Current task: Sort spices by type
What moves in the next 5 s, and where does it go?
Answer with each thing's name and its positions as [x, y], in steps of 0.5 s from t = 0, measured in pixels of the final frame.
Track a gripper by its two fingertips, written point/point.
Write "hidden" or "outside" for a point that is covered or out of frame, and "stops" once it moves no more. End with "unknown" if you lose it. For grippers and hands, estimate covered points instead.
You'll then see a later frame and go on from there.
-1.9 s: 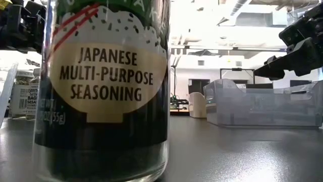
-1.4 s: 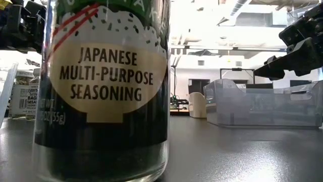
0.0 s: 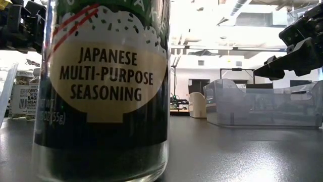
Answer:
robot's right gripper: [268, 67]/[253, 75] [268, 67]/[253, 75] [268, 66]/[253, 75] [266, 56]/[251, 66] [266, 18]/[254, 33] [274, 28]/[281, 40] [267, 39]/[282, 48] [199, 18]/[206, 36] [157, 20]/[159, 33] [146, 41]/[149, 51] [145, 45]/[153, 58]

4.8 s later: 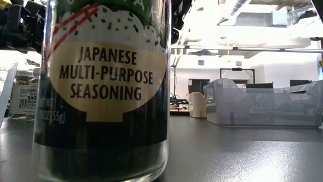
dark furikake seasoning jar: hidden hidden hidden hidden hidden hidden [177, 44] [198, 52] [218, 76] hidden hidden
robot's right gripper: [146, 44]/[151, 56] [150, 54]/[156, 66] [142, 49]/[142, 61] [140, 76]/[143, 84] [140, 77]/[143, 85] [143, 75]/[145, 81] [157, 36]/[159, 45] [197, 41]/[200, 48] [218, 68]/[221, 72] [220, 85]/[222, 88] [223, 92]/[225, 94]

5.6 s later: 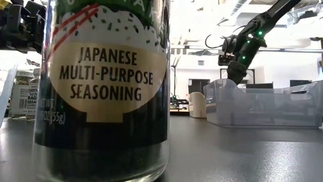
robot's right gripper: [223, 92]/[225, 94] [224, 87]/[226, 88] [222, 73]/[225, 76] [209, 53]/[210, 61] [223, 52]/[225, 61] [248, 63]/[258, 70] [271, 52]/[294, 60] outside outside outside outside

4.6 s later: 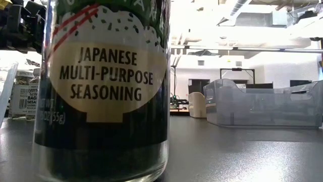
white-lidded bagel seasoning jar: hidden hidden hidden hidden hidden hidden [299, 26] [267, 67] [274, 84] [280, 92] [278, 94]
robot's right gripper: outside outside outside outside outside outside [292, 15]/[280, 30] [268, 65]/[258, 70] [279, 80]/[268, 84] [282, 94]/[270, 96] [282, 94]/[269, 97]

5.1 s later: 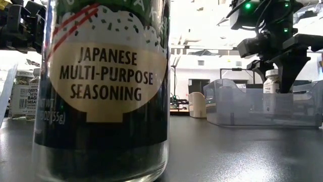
robot's right gripper: [282, 94]/[269, 97] [279, 95]/[266, 97] [280, 95]/[267, 97] [278, 94]/[265, 97] [277, 94]/[264, 96] [275, 94]/[262, 96] [267, 92]/[255, 95] [245, 76]/[236, 80] [259, 48]/[259, 57] [253, 32]/[264, 43] [267, 51]/[272, 58]

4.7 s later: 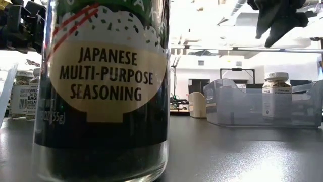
robot's left gripper: [84, 51]/[75, 43] [85, 52]/[79, 37] [104, 40]/[107, 30] [134, 38]/[142, 26] [154, 53]/[162, 41] [152, 66]/[165, 54] [152, 67]/[166, 55] [153, 79]/[160, 67] [147, 96]/[149, 93] [147, 83]/[148, 79] [104, 19]/[97, 5]
robot's right gripper: [255, 39]/[266, 48] [275, 50]/[278, 58] [297, 35]/[295, 45] [307, 19]/[299, 31] [309, 17]/[300, 28] [307, 17]/[300, 28] [306, 17]/[301, 28] [301, 18]/[296, 28] stops

